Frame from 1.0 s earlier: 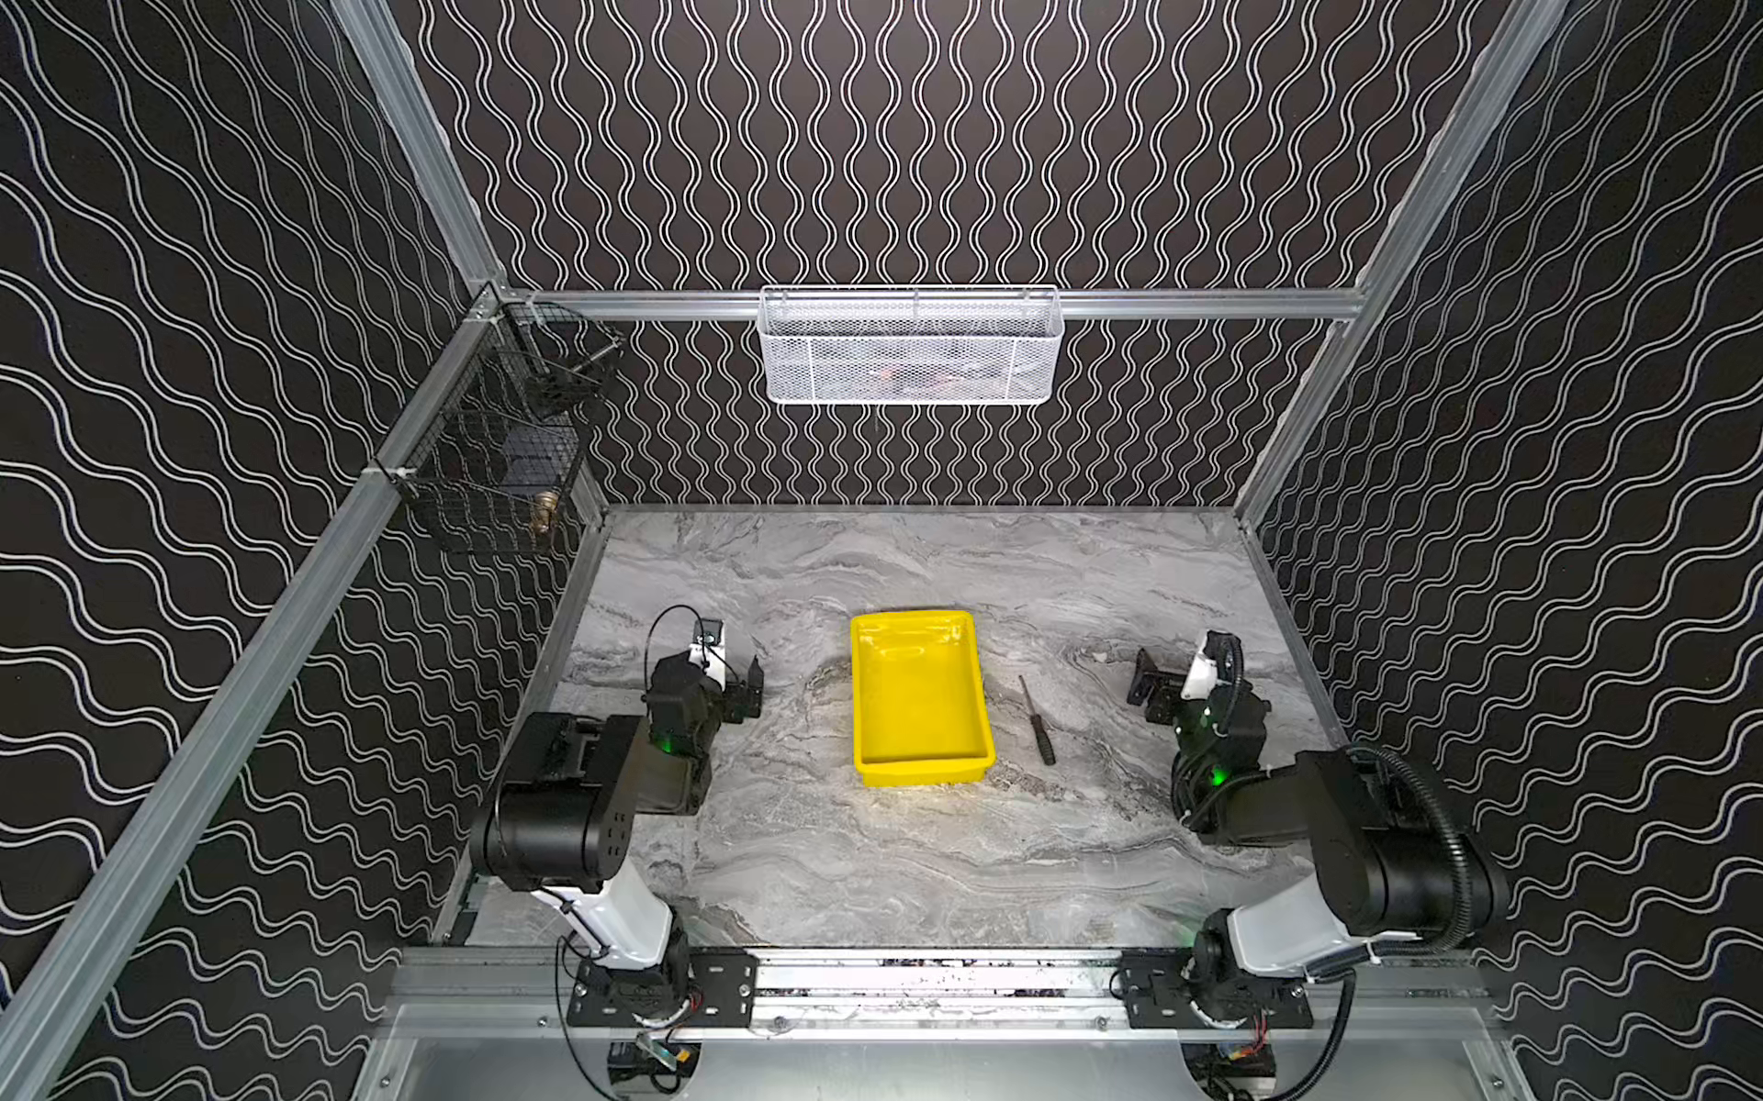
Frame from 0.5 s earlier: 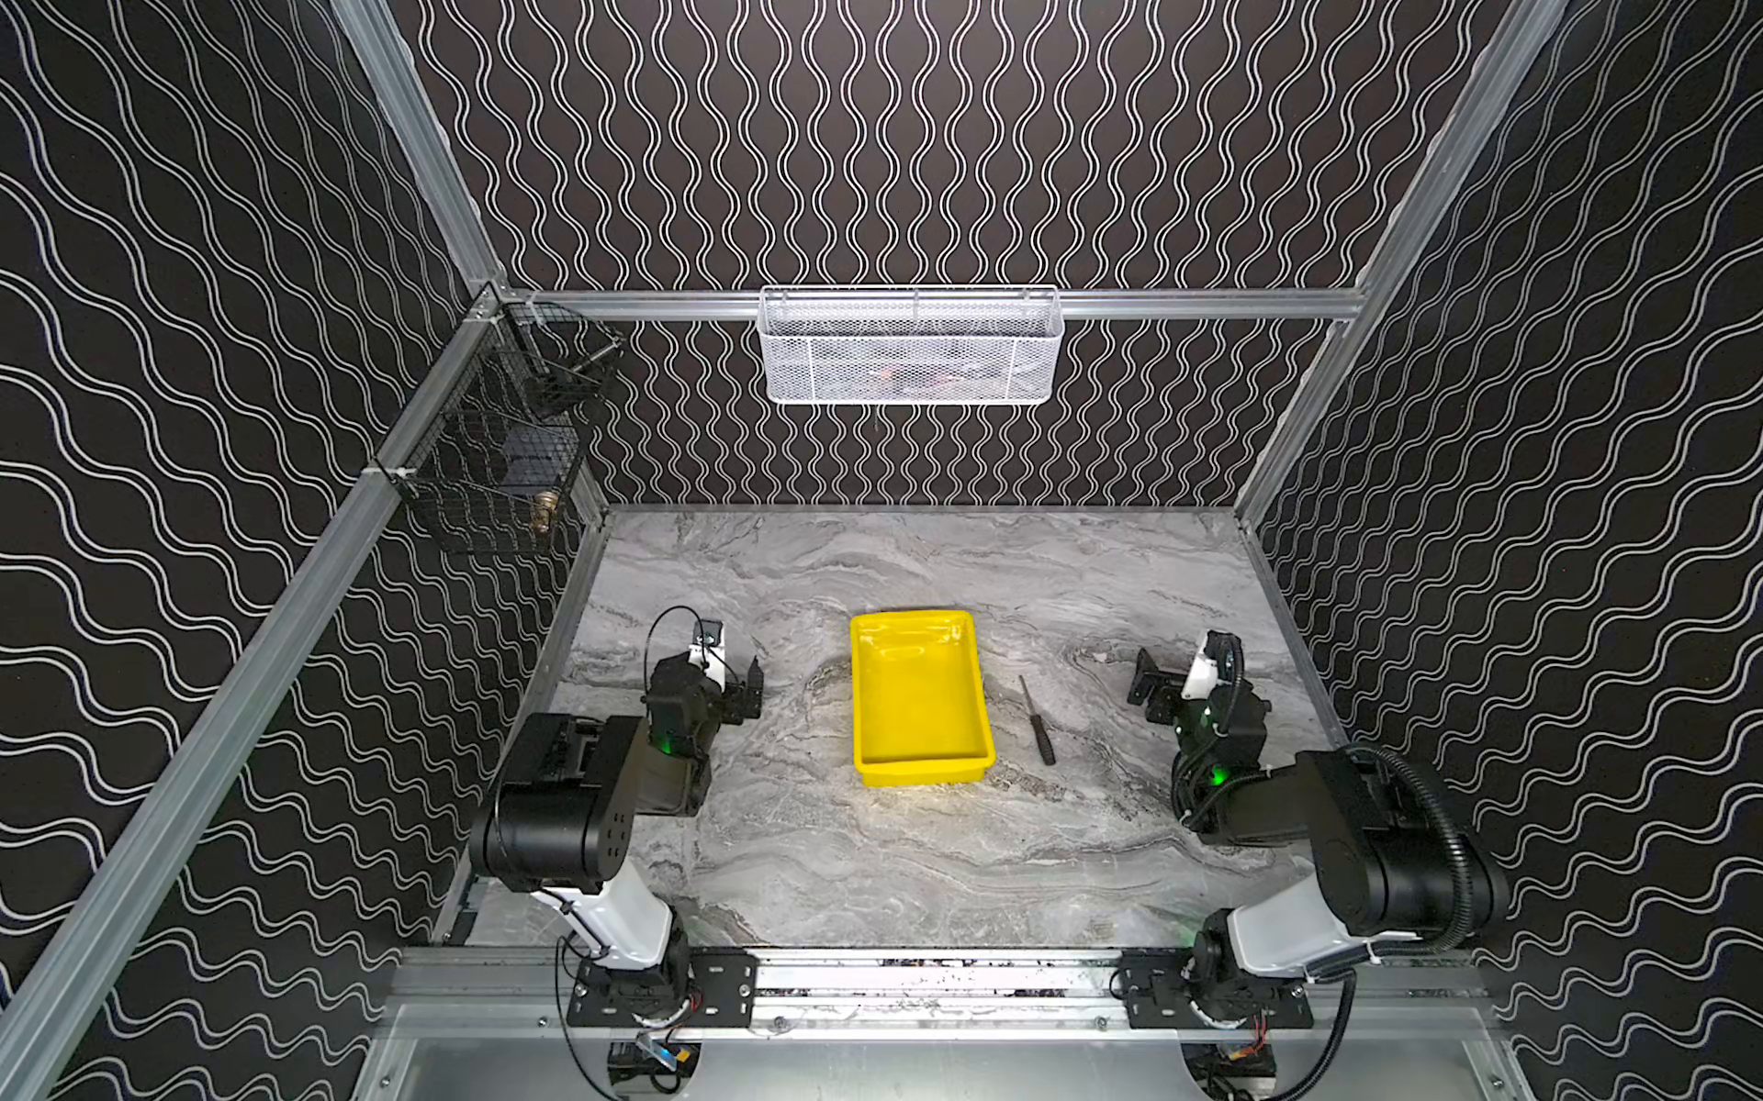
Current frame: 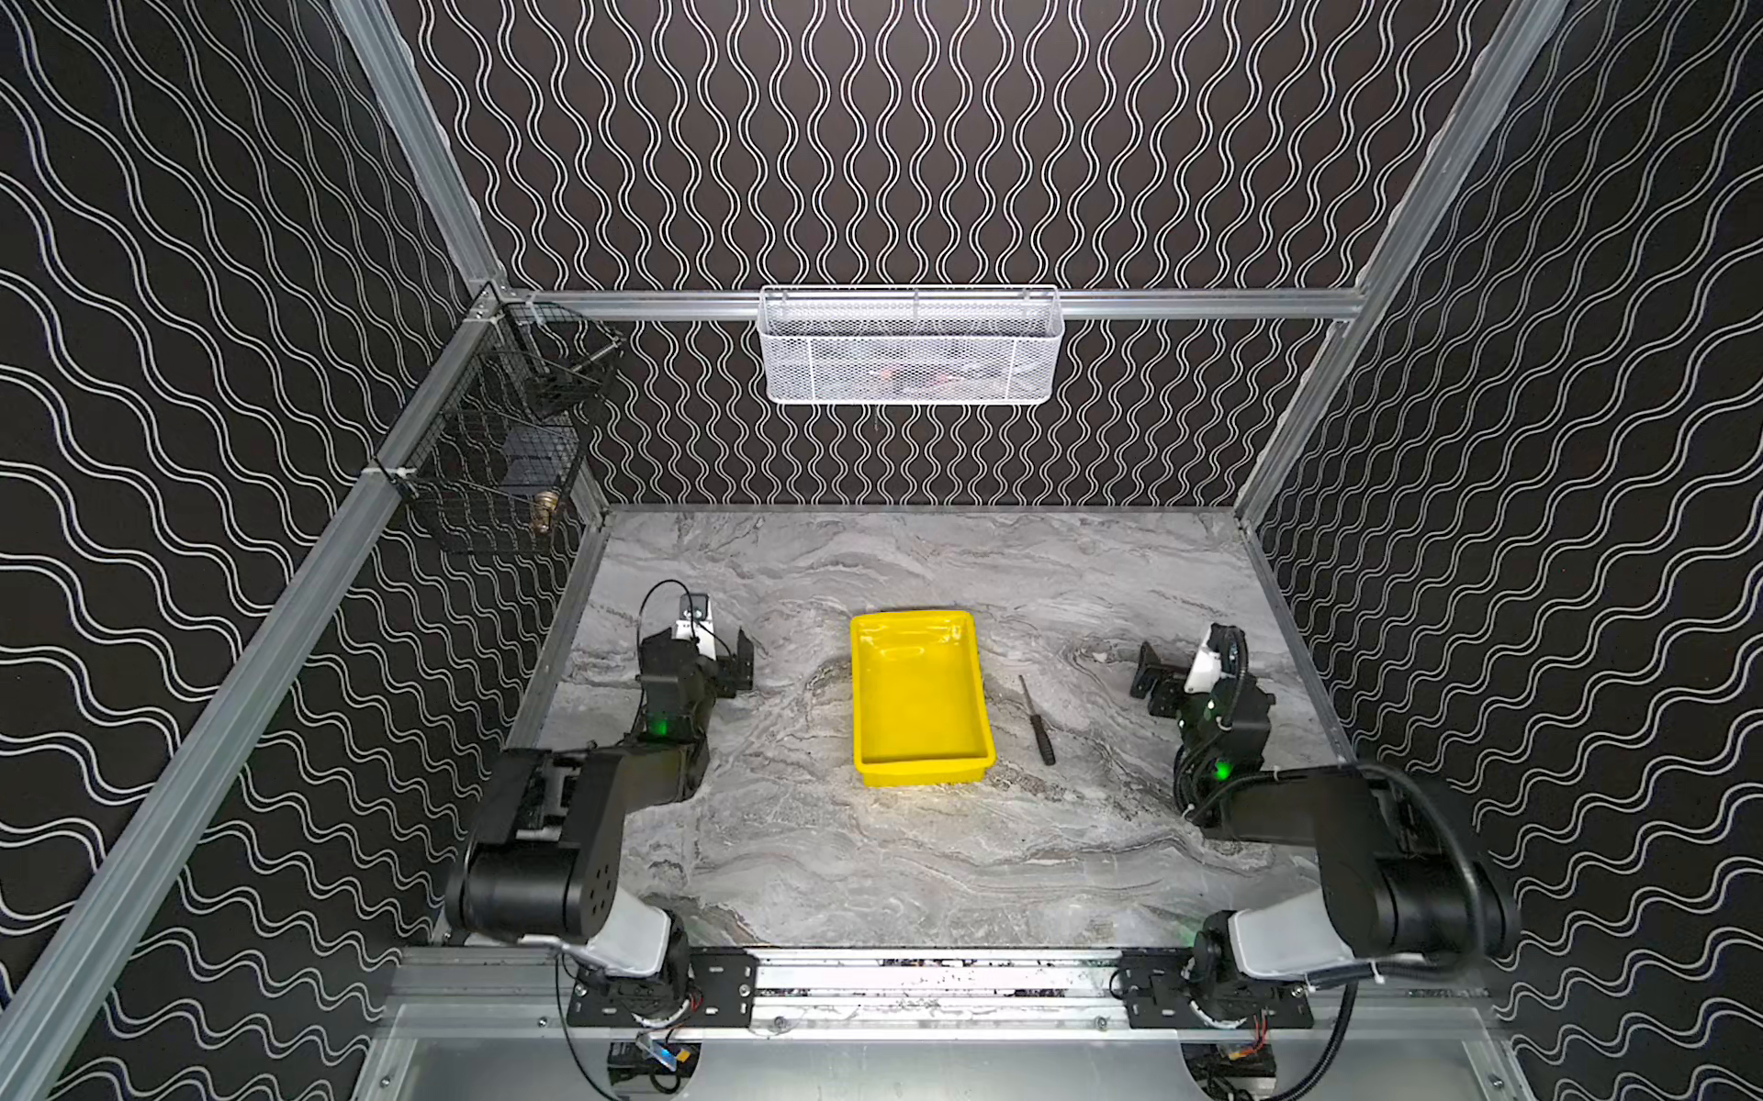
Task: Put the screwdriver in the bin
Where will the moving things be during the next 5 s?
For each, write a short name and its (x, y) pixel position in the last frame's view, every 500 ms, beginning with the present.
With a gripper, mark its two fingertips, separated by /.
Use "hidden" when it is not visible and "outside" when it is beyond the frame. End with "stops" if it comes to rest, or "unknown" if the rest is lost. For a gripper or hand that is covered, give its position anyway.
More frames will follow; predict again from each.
black-handled screwdriver: (1036, 721) (1036, 721) (1036, 721) (1036, 721) (1036, 721) (1038, 722) (1039, 723) (1041, 724) (1047, 694) (992, 655) (947, 690)
left gripper: (741, 628)/(656, 633) (760, 586)/(755, 550) (777, 669)/(777, 633) stops
right gripper: (1143, 641)/(1229, 647) (1146, 628)/(1154, 584) (1041, 718)/(1061, 685) (1014, 732)/(1047, 713) (1027, 738)/(1050, 729) (1030, 739)/(1050, 730) (1033, 740)/(1051, 731) (1036, 740)/(1052, 732) (1041, 713)/(1058, 705) (986, 677)/(1003, 666) (947, 710)/(961, 699)

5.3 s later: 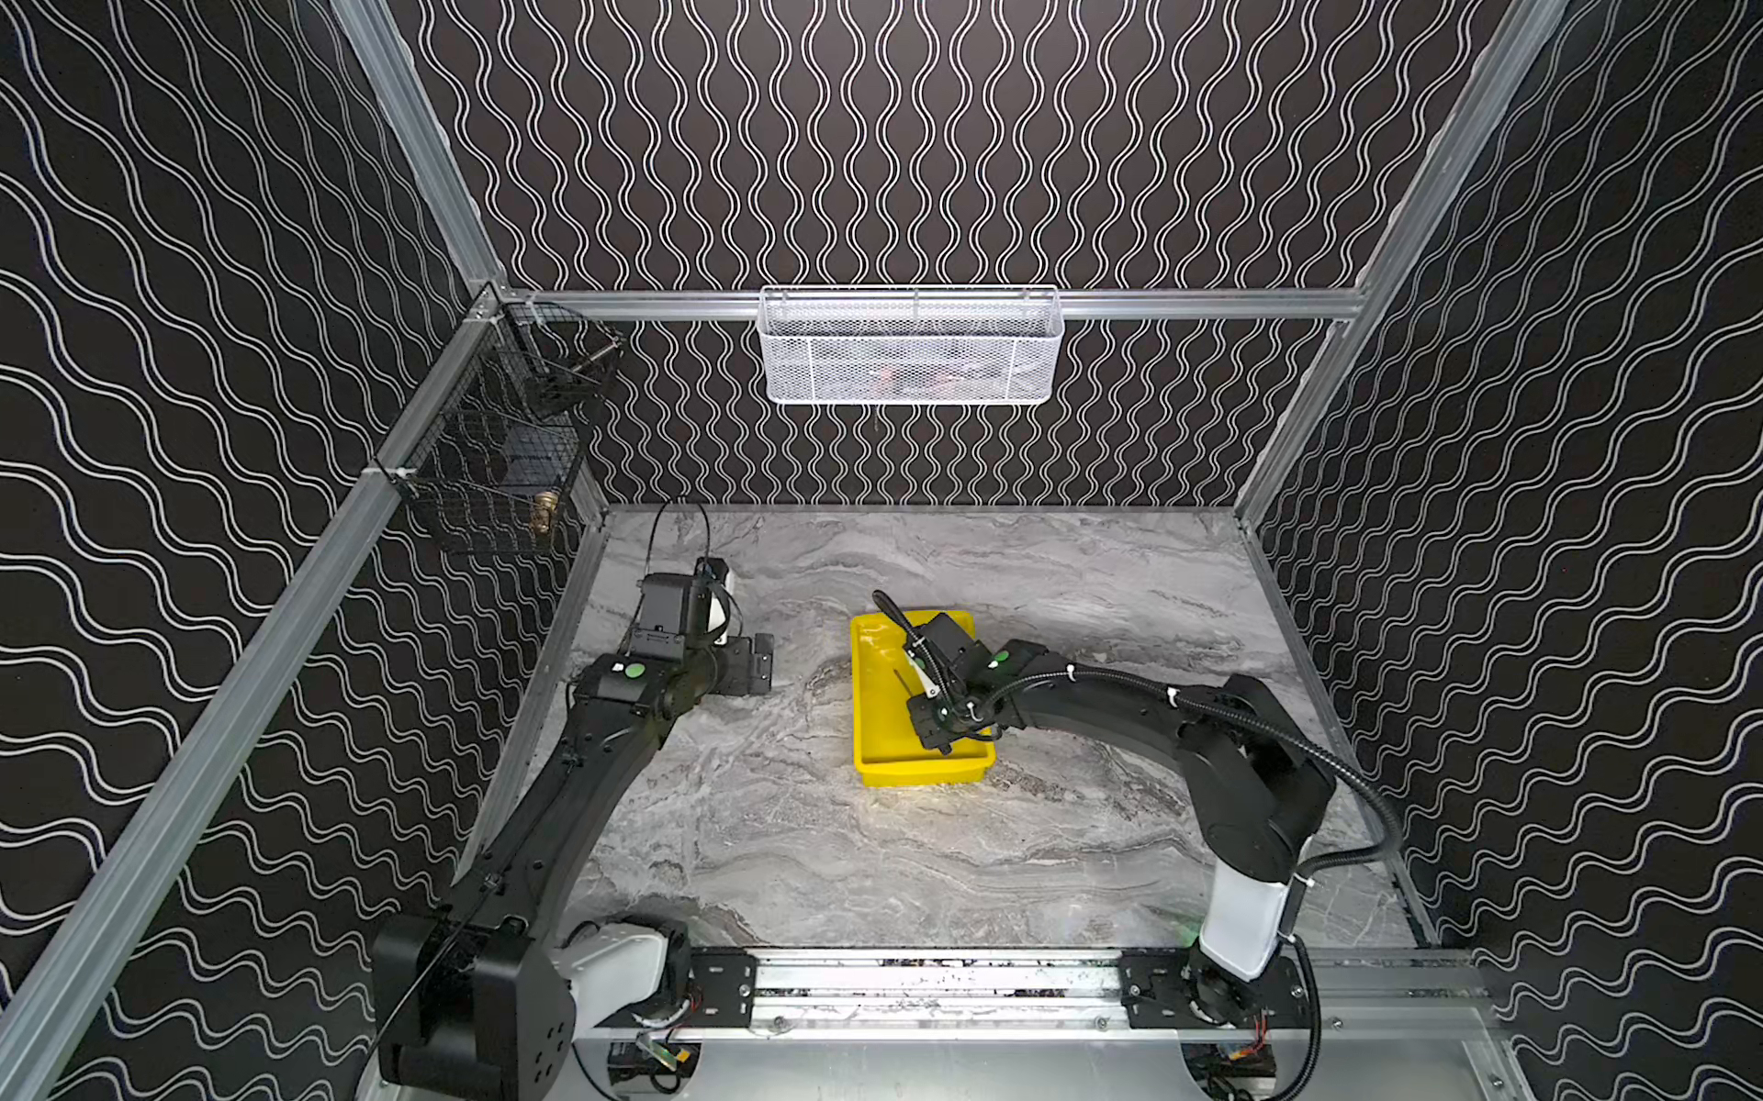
left gripper: (768, 680)/(768, 641) (768, 680)/(768, 641) (768, 680)/(768, 641) (768, 681)/(768, 642) (768, 682)/(768, 643) (771, 681)/(771, 642) (773, 671)/(772, 631) (766, 630)/(722, 615) (759, 633)/(674, 634) (750, 660)/(663, 660) (748, 664)/(667, 666)
right gripper: (923, 729)/(937, 718) (915, 735)/(934, 721) (912, 738)/(937, 721) (937, 690)/(954, 669) (963, 642)/(971, 617) (1018, 610)/(1019, 580) (1109, 607)/(1106, 571) (1131, 626)/(1127, 585) (1137, 631)/(1179, 622) (1142, 640)/(1222, 651) (1137, 657)/(1224, 662)

